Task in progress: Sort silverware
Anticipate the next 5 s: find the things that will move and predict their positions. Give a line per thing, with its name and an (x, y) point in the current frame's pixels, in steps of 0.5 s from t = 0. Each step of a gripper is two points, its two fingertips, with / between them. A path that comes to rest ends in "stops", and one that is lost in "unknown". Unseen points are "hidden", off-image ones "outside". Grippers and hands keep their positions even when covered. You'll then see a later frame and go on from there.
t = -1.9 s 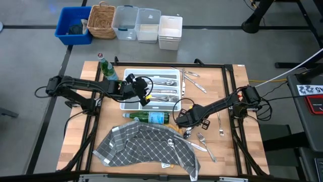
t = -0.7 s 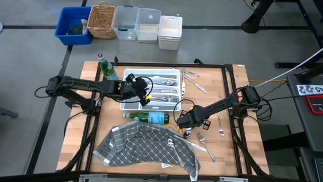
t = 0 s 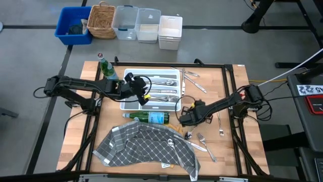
robot's left gripper: (146, 84)/(147, 87) (132, 80)/(134, 82) (128, 87)/(130, 88) (138, 90)/(139, 91) stops
robot's right gripper: (195, 114)/(195, 114) (195, 94)/(195, 94) (175, 77)/(175, 77) (166, 80)/(166, 80) (162, 83)/(162, 83) (163, 82)/(163, 82) (163, 82)/(163, 79) (170, 71)/(171, 69) (186, 72)/(188, 71) (184, 78)/(186, 77) (183, 79)/(185, 78)

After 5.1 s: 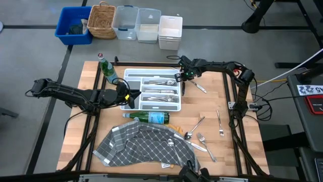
silver table knife: (183, 82) (183, 82) (185, 83) (187, 84) (189, 84) (188, 80) (179, 76) (163, 84) (159, 89) stops
robot's left gripper: (140, 91)/(141, 92) (140, 91)/(141, 92) (140, 91)/(141, 92) (140, 91)/(141, 92) (140, 91)/(141, 92) (140, 91)/(141, 92) (140, 91)/(141, 92) (140, 91)/(141, 92) (136, 93)/(137, 95) (128, 92)/(128, 95) (124, 92)/(124, 95)
robot's right gripper: (183, 79)/(185, 78) (182, 79)/(184, 79) (186, 82)/(187, 81) (186, 83)/(187, 83) (188, 82)/(188, 82) (189, 77)/(190, 76) (175, 70)/(176, 69) (159, 85)/(159, 84) (159, 91)/(159, 90) stops

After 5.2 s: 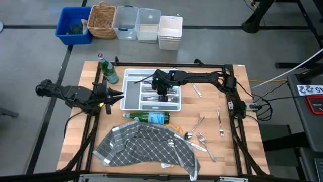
robot's left gripper: (123, 93)/(124, 96) (123, 93)/(124, 96) (126, 95)/(127, 98) (128, 99)/(128, 100) (129, 98)/(129, 99) (127, 90)/(127, 91) stops
robot's right gripper: (157, 93)/(157, 90) (162, 91)/(162, 88) (173, 80)/(174, 77) (182, 74)/(184, 71) (189, 78)/(191, 75) (191, 85)/(193, 82) (189, 81)/(192, 79) (191, 83)/(193, 81) (192, 86)/(194, 85) (192, 86)/(192, 85) (192, 82)/(192, 82)

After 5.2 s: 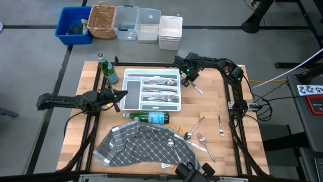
robot's right gripper: (194, 80)/(194, 80) (192, 82)/(194, 80) (193, 85)/(195, 82) (192, 84)/(195, 82) (192, 87)/(195, 85) (189, 80)/(192, 77) (191, 83)/(193, 80) (191, 82)/(194, 79) (191, 81)/(194, 79) (191, 84)/(194, 82) (191, 84)/(194, 82)

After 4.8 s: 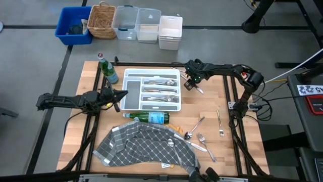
silver table knife: (192, 84) (192, 84) (191, 84) (193, 84) (193, 83) (183, 78) (174, 76) (166, 84) (163, 89) stops
robot's right gripper: (191, 83)/(194, 81) (191, 85)/(193, 83) (192, 84)/(192, 84) (192, 84)/(193, 83) (193, 83)/(194, 82) (190, 72)/(191, 71) (171, 76)/(171, 75) (162, 87)/(162, 85) (162, 90)/(163, 89) (163, 90)/(163, 88) (167, 87)/(168, 84)

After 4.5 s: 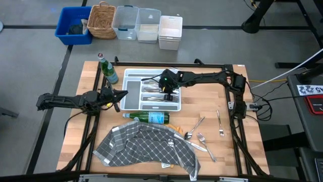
silver table knife: (186, 72) hidden (186, 72) (186, 72) (186, 72) (186, 72) (186, 72) (187, 73) (189, 75) (192, 78) (194, 78)
robot's right gripper: (163, 90)/(163, 88) (167, 87)/(168, 84) (182, 71)/(183, 68) (185, 66)/(186, 63) (184, 71)/(185, 68) (184, 72)/(185, 69) (185, 74)/(186, 72) (186, 75)/(187, 73) (188, 77)/(188, 76) (191, 79)/(191, 78) (193, 78)/(194, 77)

